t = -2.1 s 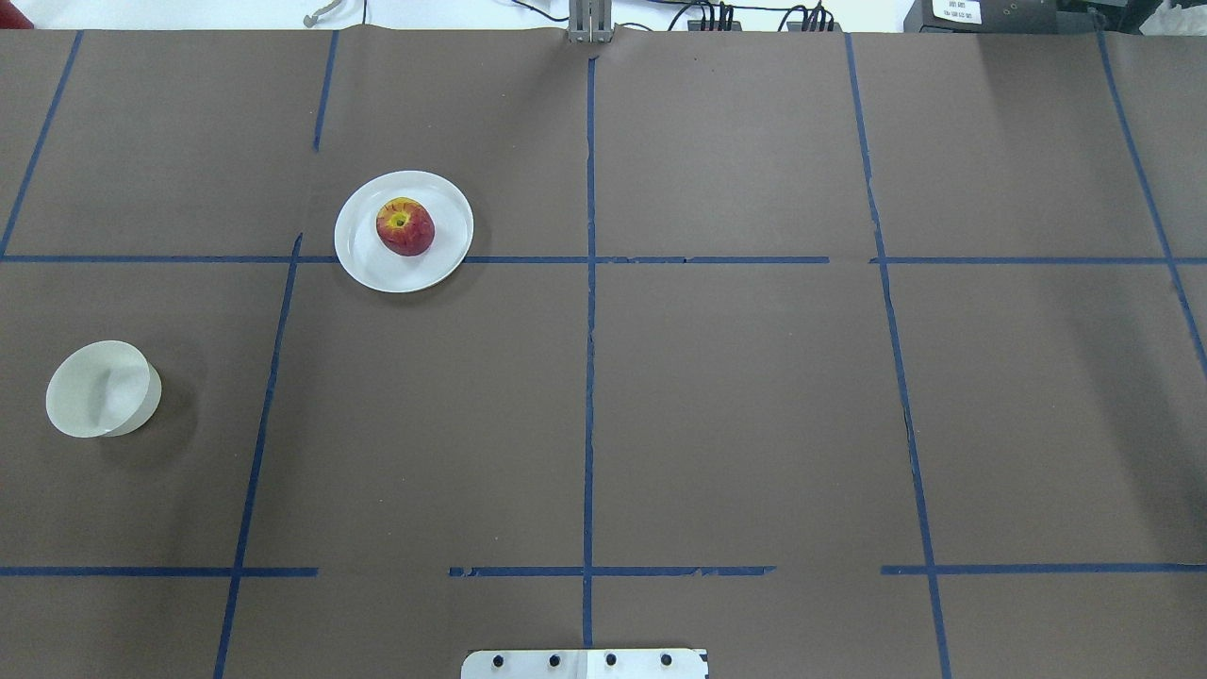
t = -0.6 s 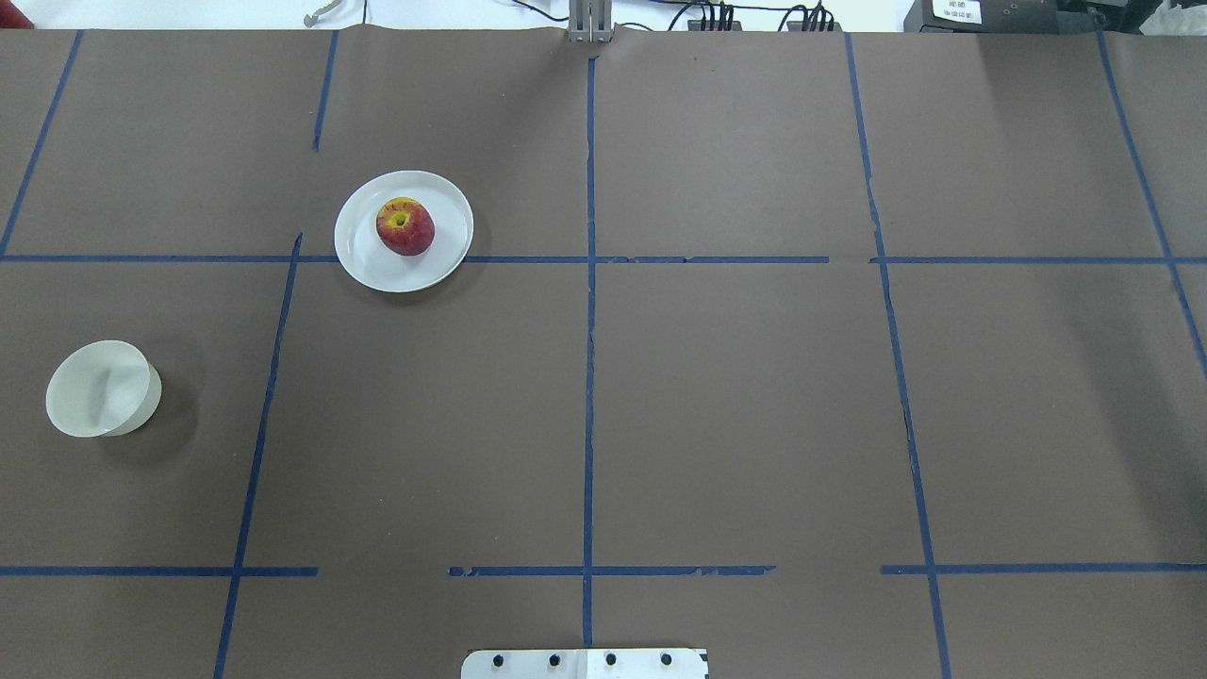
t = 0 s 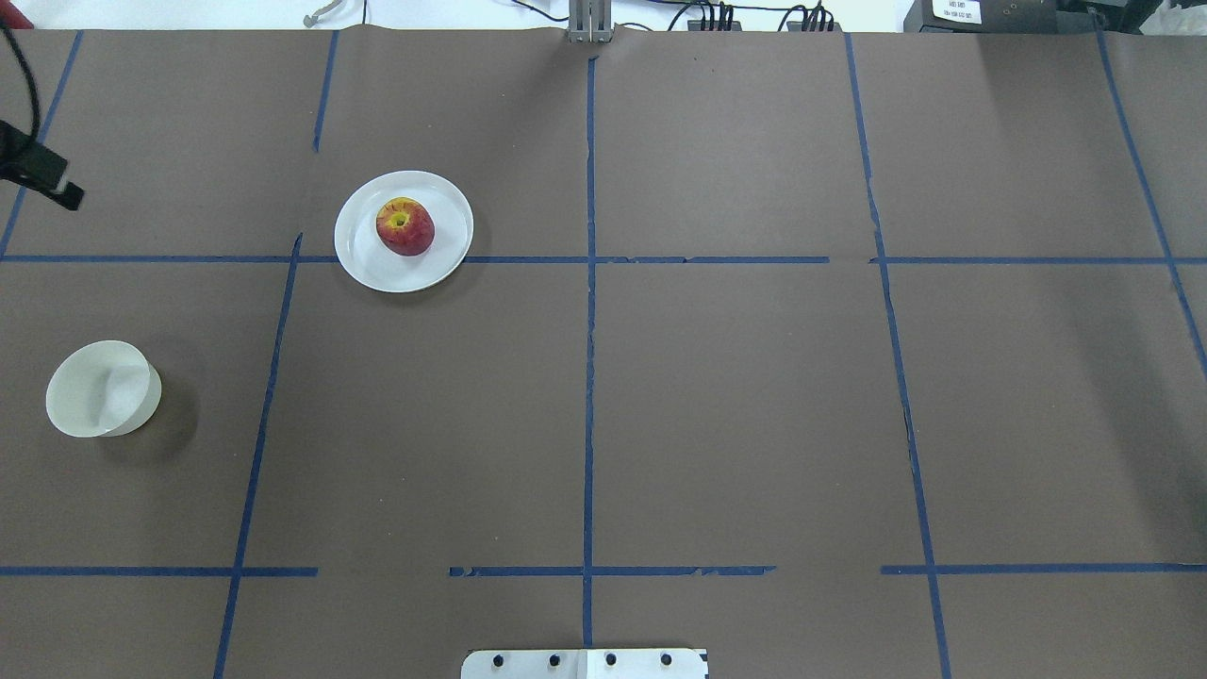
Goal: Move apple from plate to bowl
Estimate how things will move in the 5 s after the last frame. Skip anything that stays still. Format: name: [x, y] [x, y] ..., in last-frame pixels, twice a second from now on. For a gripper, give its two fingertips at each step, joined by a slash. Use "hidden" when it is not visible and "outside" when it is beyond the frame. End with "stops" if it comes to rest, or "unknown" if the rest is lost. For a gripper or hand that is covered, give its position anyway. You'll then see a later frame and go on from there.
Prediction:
red apple: [404, 226] [404, 226] [404, 226] [404, 226] [404, 226] [404, 226] [404, 226] [405, 224] [387, 223] [293, 240] [179, 277]
robot's left gripper: [51, 198]/[132, 208] [245, 221]/[321, 222] [341, 234]/[410, 229] [376, 233]/[443, 229] [375, 230]/[441, 228] [373, 231]/[438, 230] [372, 233]/[436, 231] [378, 233]/[436, 231] [385, 216]/[433, 213] [291, 224]/[343, 223] [94, 298]/[151, 305]

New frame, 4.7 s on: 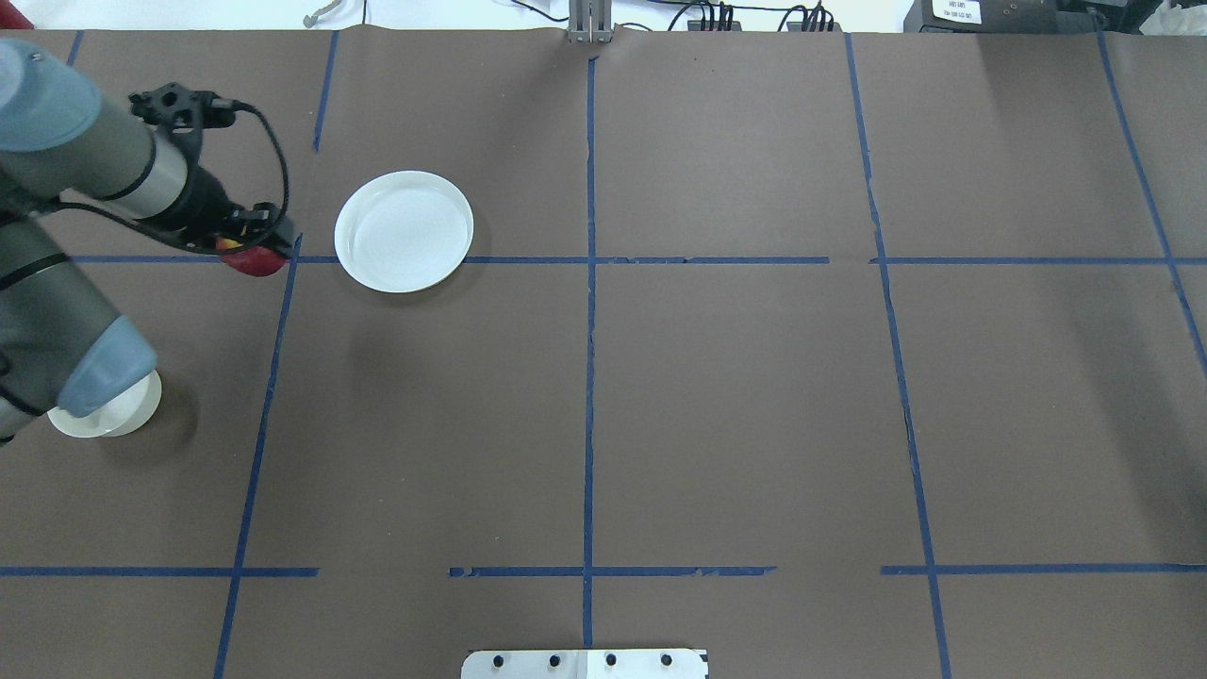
red apple: [253, 247] [123, 299] [3, 347] [20, 347] [38, 349] [60, 362] [75, 373] [85, 383] [94, 394] [100, 405] [100, 405]
robot's left gripper: [212, 258]/[266, 260] [9, 318]/[69, 328] outside/[28, 359] outside/[45, 358] [17, 350]/[72, 354] [47, 373]/[99, 377] [57, 374]/[109, 378] [71, 391]/[120, 395] [64, 389]/[127, 394] [18, 364]/[82, 369] outside

